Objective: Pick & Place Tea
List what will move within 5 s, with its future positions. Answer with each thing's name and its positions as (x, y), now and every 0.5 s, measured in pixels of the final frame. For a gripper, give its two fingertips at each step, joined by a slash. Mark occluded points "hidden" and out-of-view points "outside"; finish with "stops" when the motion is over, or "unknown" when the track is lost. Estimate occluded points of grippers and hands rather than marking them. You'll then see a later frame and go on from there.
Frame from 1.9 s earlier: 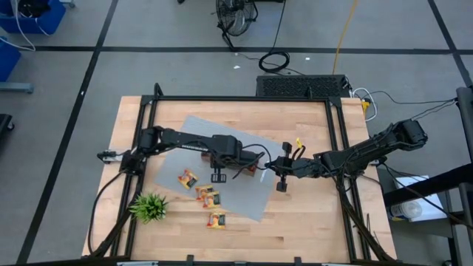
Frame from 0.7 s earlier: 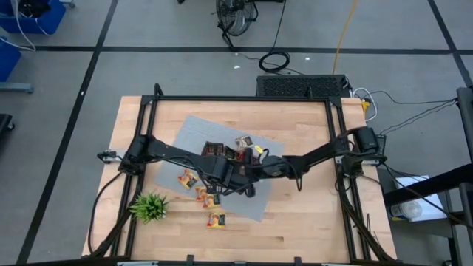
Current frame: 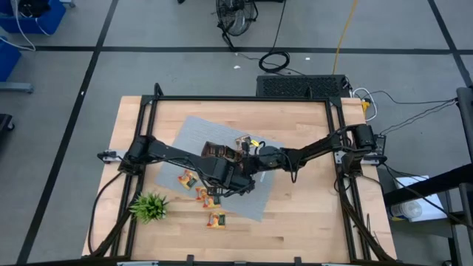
robot's left gripper: (215, 166)/(215, 166) (214, 167)/(214, 169) (214, 156)/(216, 161) (226, 146)/(232, 159) (233, 159)/(234, 173) (235, 161)/(235, 170) (224, 162)/(224, 162) (229, 162)/(229, 162) (227, 158)/(227, 158) stops
robot's right gripper: (227, 170)/(226, 164) (228, 166)/(228, 166) (233, 162)/(233, 162) (243, 170)/(243, 170) (242, 171)/(242, 171) (242, 171)/(242, 171) (241, 168)/(241, 164) (246, 167)/(246, 161) stops

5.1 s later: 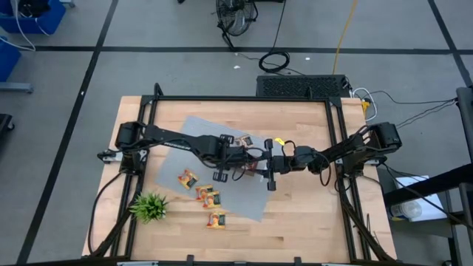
robot's left gripper: (228, 156)/(228, 161) (228, 137)/(228, 147) (229, 159)/(229, 161) (230, 160)/(230, 160) (225, 159)/(225, 159) (225, 160)/(225, 161) (233, 167)/(233, 168) (219, 155)/(219, 156) (197, 148)/(197, 149) stops
robot's right gripper: (246, 169)/(246, 162) (246, 169)/(246, 162) (246, 169)/(246, 163) (246, 169)/(246, 163) (246, 169)/(246, 163) (246, 169)/(246, 163) (245, 162)/(246, 157) (259, 151)/(260, 143) (256, 137)/(259, 127) (244, 133)/(246, 122) (244, 143)/(245, 132)

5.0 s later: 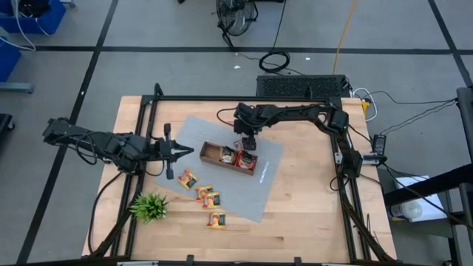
pale pink tea packet: (242, 143) (243, 141) (244, 137) (245, 141) hidden hidden hidden (245, 131) stops
robot's right gripper: (244, 143)/(245, 132) (246, 139)/(246, 137) (247, 127)/(247, 127) (247, 140)/(247, 136) (245, 155)/(243, 141) (249, 144)/(249, 137) (251, 136)/(251, 136) (244, 132)/(244, 130) (244, 138)/(245, 125) (241, 129)/(244, 116) (240, 133)/(243, 121)

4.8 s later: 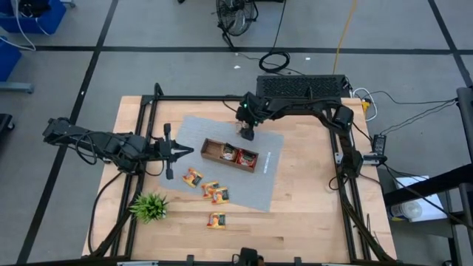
pale pink tea packet: (243, 129) (243, 129) (246, 125) hidden (238, 134) (234, 143) stops
robot's left gripper: (195, 149)/(195, 150) (195, 150)/(195, 151) (195, 150)/(195, 151) (195, 150)/(195, 151) (195, 150)/(195, 151) (196, 147)/(196, 148) (217, 143)/(217, 144) (227, 143)/(228, 144) (228, 142)/(229, 143) (227, 138)/(229, 142) (232, 142)/(235, 152)
robot's right gripper: (239, 132)/(242, 119) (242, 134)/(244, 123) (248, 124)/(248, 124) (245, 115)/(245, 115) (237, 130)/(237, 130) (235, 140)/(235, 139) stops

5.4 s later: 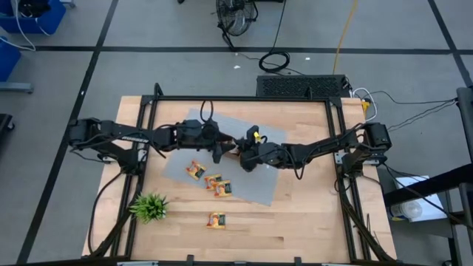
pale pink tea packet: (232, 146) (231, 146) (231, 140) (225, 146) (220, 151) (220, 151) (221, 151) (227, 147) hidden hidden hidden
robot's left gripper: (233, 138)/(236, 146) (234, 143)/(235, 144) (228, 137)/(229, 138) (220, 147)/(220, 148) (219, 150)/(219, 151) (219, 150)/(219, 151) (219, 150)/(219, 151) (211, 125)/(215, 133) (205, 117)/(213, 129) stops
robot's right gripper: (233, 141)/(233, 141) (233, 144)/(233, 141) (236, 144)/(237, 140) (238, 139)/(240, 134) (233, 146)/(232, 140) (229, 152)/(227, 147) (226, 149)/(225, 147) (232, 145)/(232, 145) (234, 152)/(234, 152) stops

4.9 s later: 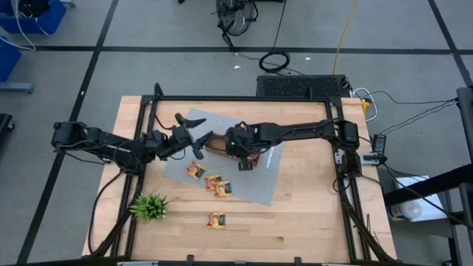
robot's left gripper: (207, 119)/(213, 131) (213, 129)/(218, 140) (223, 149)/(223, 160) (233, 153)/(232, 164) (232, 149)/(232, 160) (232, 145)/(232, 156) (234, 145)/(234, 156) (233, 150)/(233, 150) stops
robot's right gripper: (236, 151)/(236, 151) (235, 153)/(235, 153) (235, 153)/(235, 153) (234, 153)/(234, 153) (234, 153)/(234, 153) (234, 153)/(234, 153) (233, 153)/(233, 153) (233, 153)/(233, 153) (234, 159)/(234, 152) (236, 153)/(237, 142) (237, 150)/(238, 140)

